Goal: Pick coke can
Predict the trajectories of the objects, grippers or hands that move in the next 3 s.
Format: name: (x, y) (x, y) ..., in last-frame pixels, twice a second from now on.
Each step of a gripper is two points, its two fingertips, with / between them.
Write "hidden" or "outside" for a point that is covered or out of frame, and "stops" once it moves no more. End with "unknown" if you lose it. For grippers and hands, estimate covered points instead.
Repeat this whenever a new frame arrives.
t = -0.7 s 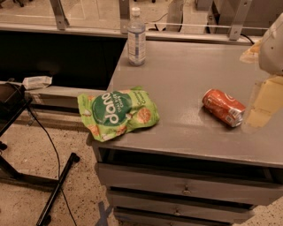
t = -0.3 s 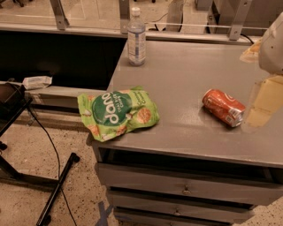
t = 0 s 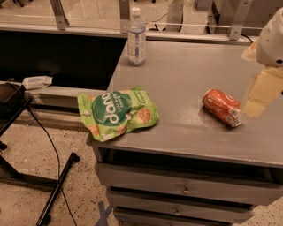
red coke can: (224, 108) (224, 108) (224, 108) (224, 108) (224, 108) (225, 104) (231, 90)
robot gripper: (243, 122)/(242, 59) (226, 112)/(239, 65) (214, 116)/(234, 79) (202, 119)/(226, 88) (200, 117)/(219, 95) (204, 109)/(217, 94) (209, 95)/(222, 80)

